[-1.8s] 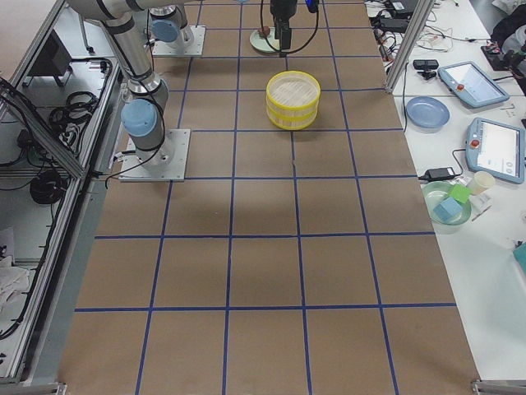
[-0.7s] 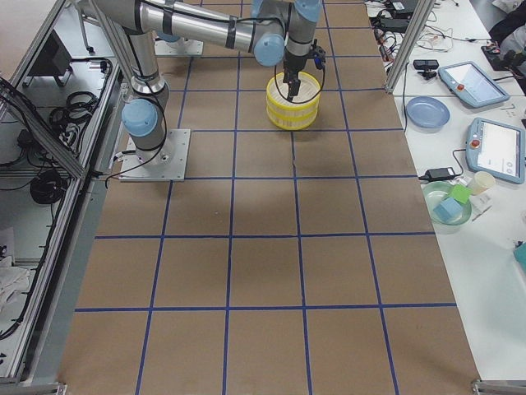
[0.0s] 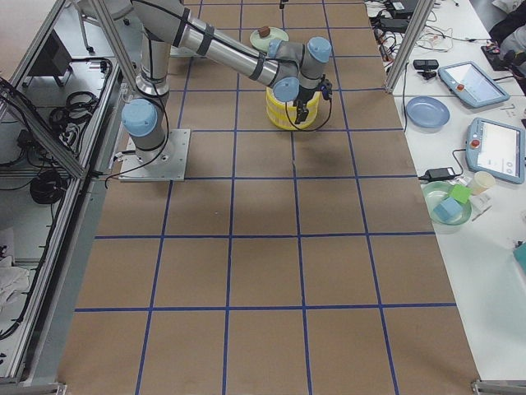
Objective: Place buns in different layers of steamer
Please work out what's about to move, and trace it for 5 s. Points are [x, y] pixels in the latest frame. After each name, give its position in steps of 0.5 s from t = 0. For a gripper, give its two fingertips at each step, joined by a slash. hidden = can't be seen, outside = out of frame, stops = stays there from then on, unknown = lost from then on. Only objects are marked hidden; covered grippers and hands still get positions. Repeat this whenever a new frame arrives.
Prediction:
yellow steamer top layer: [293, 95] [292, 86] [291, 77] [286, 91] [282, 99] [280, 104] [279, 107] [278, 105] [278, 103] [284, 96] [290, 90]
robot's left gripper: outside/[281, 10] [274, 18]/[282, 28] [274, 29]/[282, 40] [276, 35]/[282, 43] [277, 38]/[278, 38] [284, 28]/[285, 28] [292, 32]/[293, 32] [298, 52]/[298, 52] [296, 76]/[297, 76] [287, 80]/[294, 82] [291, 55]/[304, 59]
robot's right gripper: [294, 110]/[297, 123] [293, 109]/[293, 112] [293, 96]/[293, 98] [290, 101]/[290, 103] [285, 126]/[285, 128] [282, 128]/[283, 130] [282, 128]/[282, 130] [281, 125]/[282, 128] [281, 124]/[281, 127] [279, 123]/[280, 125] [290, 115]/[290, 117]

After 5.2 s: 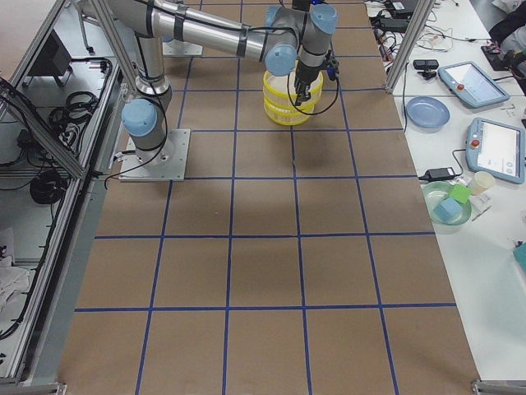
brown bun: hidden hidden [264, 32] [264, 32] [264, 32] [266, 32] [277, 29] [288, 26] [293, 37] [296, 57] [297, 68]
robot's left gripper: [292, 37]/[302, 44] [280, 13]/[286, 23] [265, 13]/[270, 24] [262, 19]/[267, 29] [262, 25]/[267, 35] [264, 30]/[266, 32] [272, 25]/[272, 26] [288, 21]/[289, 22] [298, 33]/[299, 34] [299, 54]/[300, 54] [295, 68]/[299, 68]
robot's right gripper: [297, 103]/[297, 105] [305, 102]/[305, 104] [299, 105]/[299, 107] [296, 107]/[296, 109] [294, 108]/[294, 110] [296, 95]/[299, 106] [284, 51]/[288, 68] [276, 42]/[280, 59] stops

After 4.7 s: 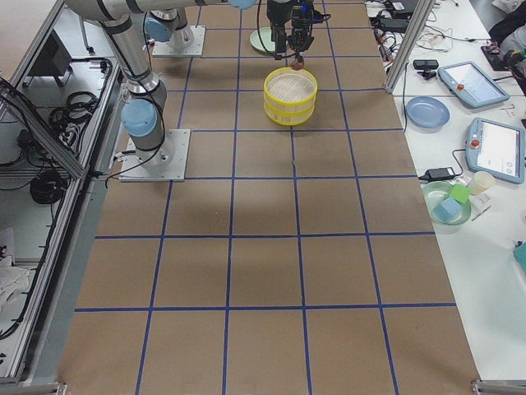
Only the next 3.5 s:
brown bun: [297, 63] [297, 70] [297, 74] [295, 74] stops
robot's left gripper: [298, 61]/[299, 61] [293, 67]/[301, 68] [291, 61]/[306, 61] [300, 40]/[313, 40] [294, 11]/[302, 15] outside outside outside

